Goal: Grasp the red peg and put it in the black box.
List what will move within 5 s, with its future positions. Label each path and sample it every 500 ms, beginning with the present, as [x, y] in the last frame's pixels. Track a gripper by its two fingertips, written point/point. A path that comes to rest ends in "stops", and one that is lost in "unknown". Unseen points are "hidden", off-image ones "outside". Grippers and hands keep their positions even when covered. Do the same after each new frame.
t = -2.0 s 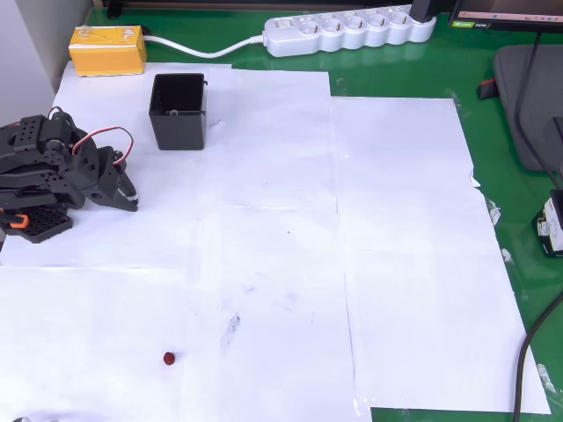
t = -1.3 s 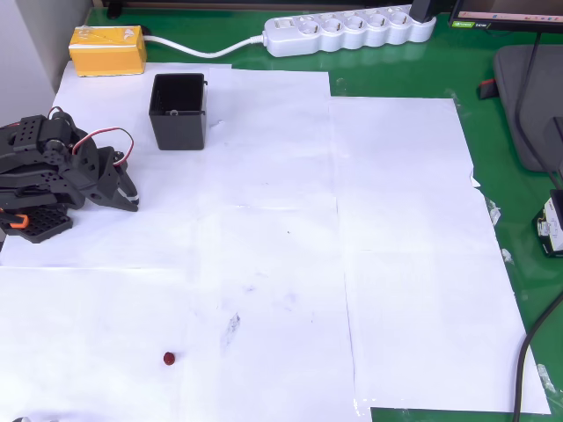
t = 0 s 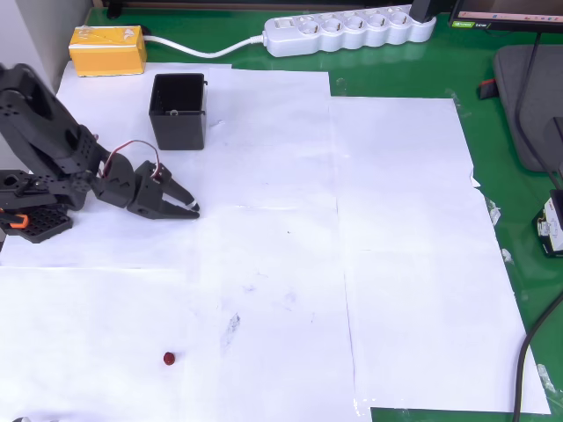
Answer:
black robot gripper: [198, 215]/[198, 209] [203, 224]/[203, 217] [216, 225]/[216, 219] [221, 228]/[222, 219] [208, 245]/[216, 225] [186, 276]/[203, 245] [168, 307]/[192, 278] [149, 339]/[181, 312] [144, 362]/[180, 335] [152, 370]/[187, 344] [157, 373]/[190, 348]

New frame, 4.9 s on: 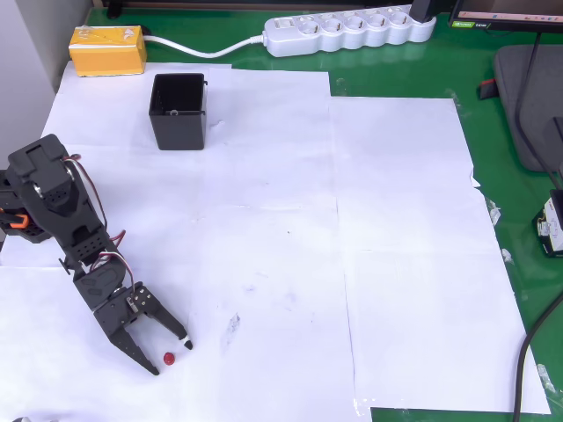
small red peg: [169, 359] [169, 359] [169, 359] [171, 357] [175, 354] [179, 351] [174, 316] [169, 280] [168, 239] [174, 187] [179, 135]
black robot gripper: [157, 374]/[191, 347] [159, 372]/[189, 349] [162, 370]/[187, 351] [166, 368]/[186, 351] [170, 364]/[186, 350] [175, 360]/[186, 348] [170, 324]/[181, 313] [165, 289]/[175, 277] [164, 247]/[173, 235] [169, 195]/[177, 183] [175, 143]/[181, 131]

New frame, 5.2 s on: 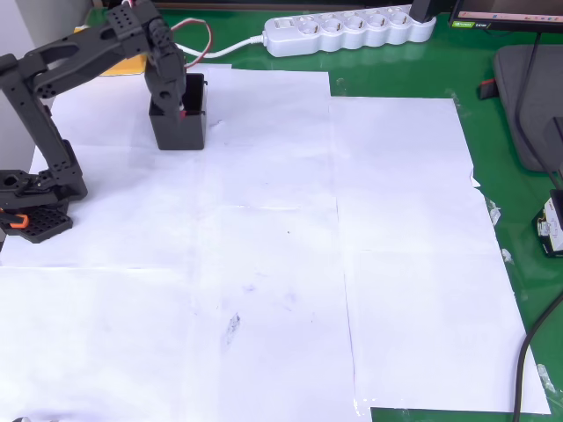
small red peg: [181, 114] [178, 87] [186, 110] stops
black robot gripper: [177, 122]/[182, 111] [176, 98]/[178, 84] [181, 92]/[178, 72] [178, 101]/[185, 79] [174, 112]/[193, 91] [169, 124]/[201, 103] [139, 179]/[150, 168] [129, 205]/[131, 197] [132, 210]/[133, 202] [135, 215]/[135, 207] [135, 215]/[135, 207]

